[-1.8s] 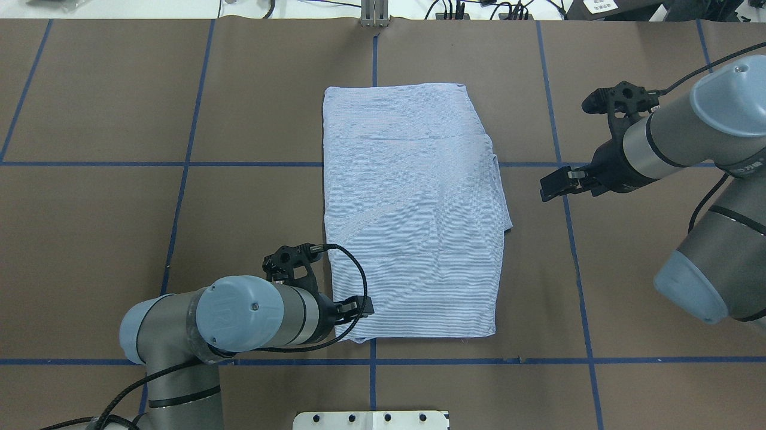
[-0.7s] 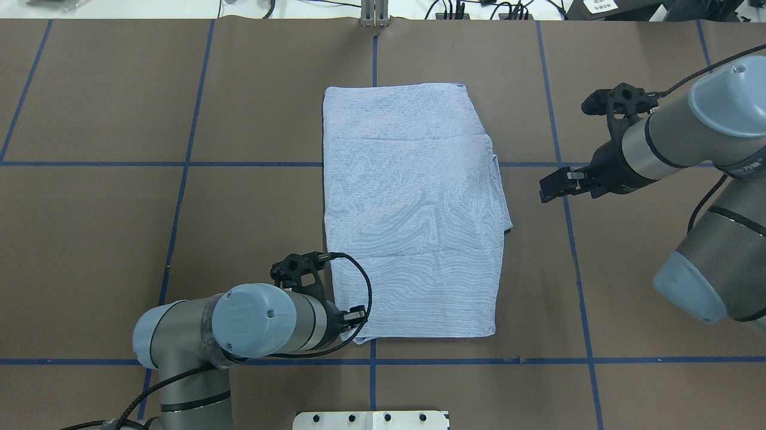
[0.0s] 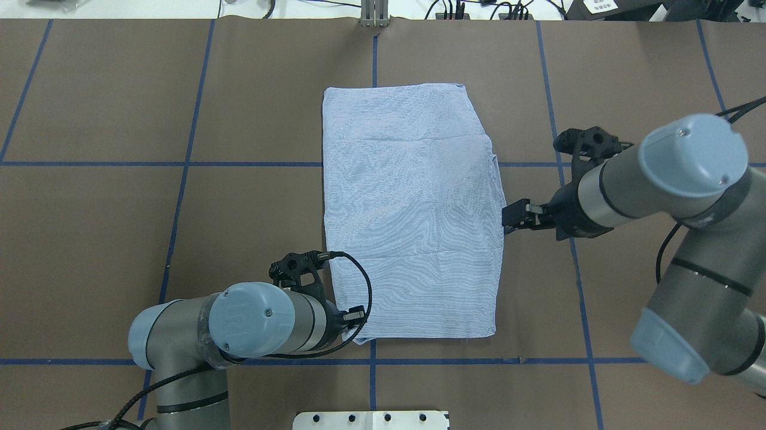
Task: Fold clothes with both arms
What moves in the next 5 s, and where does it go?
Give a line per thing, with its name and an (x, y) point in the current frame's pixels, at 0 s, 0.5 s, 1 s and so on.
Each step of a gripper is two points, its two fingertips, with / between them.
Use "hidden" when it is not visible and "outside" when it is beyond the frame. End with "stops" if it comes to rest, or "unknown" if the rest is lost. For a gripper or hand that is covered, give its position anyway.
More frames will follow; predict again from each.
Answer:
robot's right gripper: (508, 227)/(556, 233) (459, 285)/(505, 303) (434, 304)/(480, 324) (439, 299)/(484, 320) (449, 300)/(493, 320) (456, 302)/(499, 323) (457, 306)/(500, 326) (458, 307)/(499, 326) (468, 313)/(486, 321) (471, 318)/(475, 319) (469, 318)/(470, 318)

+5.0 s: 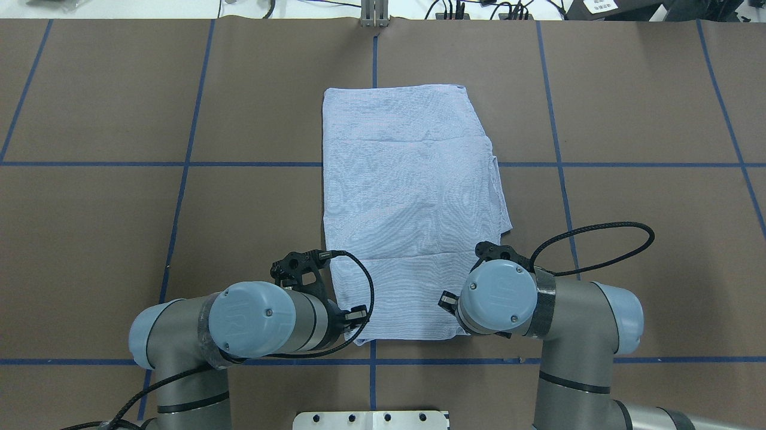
light blue striped shirt: (412, 215) (408, 227) (404, 250) (400, 278) (397, 264) (399, 238) (397, 228) (397, 224) (396, 221) stops
robot's left gripper: (349, 324)/(349, 324) (348, 325)/(349, 325) (337, 344)/(337, 344) (322, 386)/(322, 386) (316, 356)/(317, 356) (310, 259)/(311, 259) (322, 197)/(323, 197) (316, 181)/(316, 181) (324, 171)/(324, 171) (321, 164)/(321, 164) (297, 154)/(325, 145)
robot's right gripper: (469, 318)/(470, 318) (466, 322)/(467, 322) (469, 351)/(470, 351) (469, 379)/(470, 380) (471, 314)/(472, 315) (456, 235)/(457, 236) (450, 191)/(451, 191) (445, 171)/(446, 172) (441, 168)/(442, 168) (441, 164)/(448, 167) (432, 137)/(471, 154)

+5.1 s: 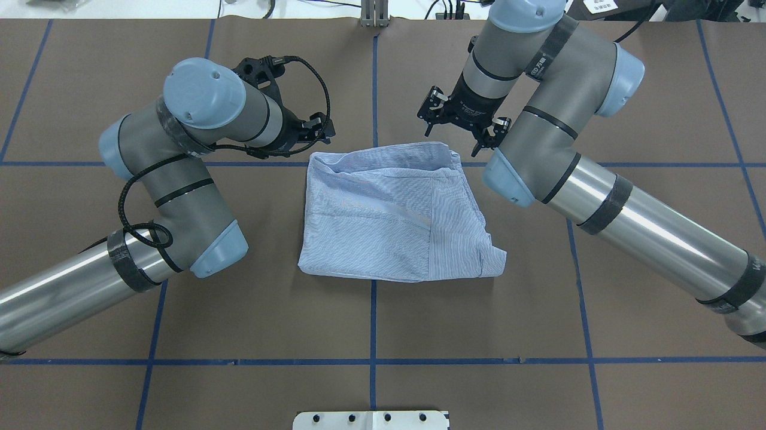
light blue striped shirt: (396, 216) (396, 216) (396, 216) (396, 216) (396, 216) (396, 216) (398, 212) (401, 203) stops
robot's left gripper: (290, 151)/(324, 140) (261, 141)/(305, 130) (242, 140)/(287, 131) (237, 143)/(282, 133) (237, 143)/(282, 134) (238, 147)/(282, 137) (239, 148)/(283, 138) (240, 147)/(284, 137) (242, 147)/(286, 136) (238, 144)/(283, 133) (182, 132)/(229, 127)
robot's right gripper: (430, 135)/(471, 153) (410, 146)/(454, 156) (414, 158)/(456, 153) (405, 177)/(445, 168) (404, 182)/(437, 174) (415, 180)/(436, 174) (430, 170)/(431, 170) (434, 150)/(436, 150) (423, 139)/(430, 137) (414, 124)/(449, 116) (492, 102)/(537, 92)

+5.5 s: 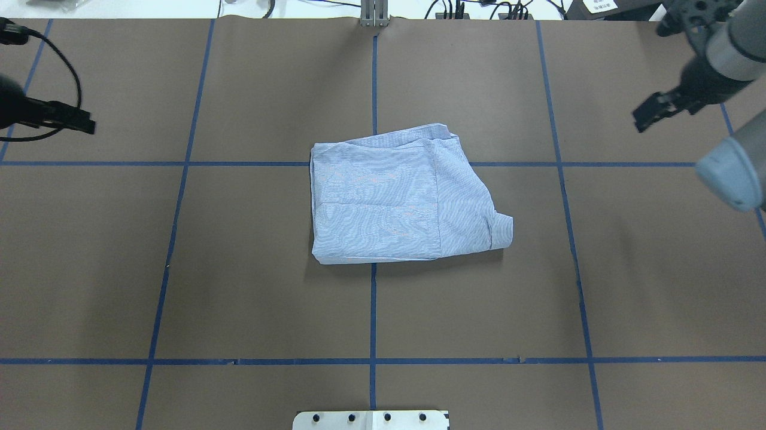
robot's left gripper: (45, 123)/(96, 129) outside outside outside outside outside outside outside stops
robot's right gripper: (635, 127)/(683, 110) outside outside outside outside outside stops

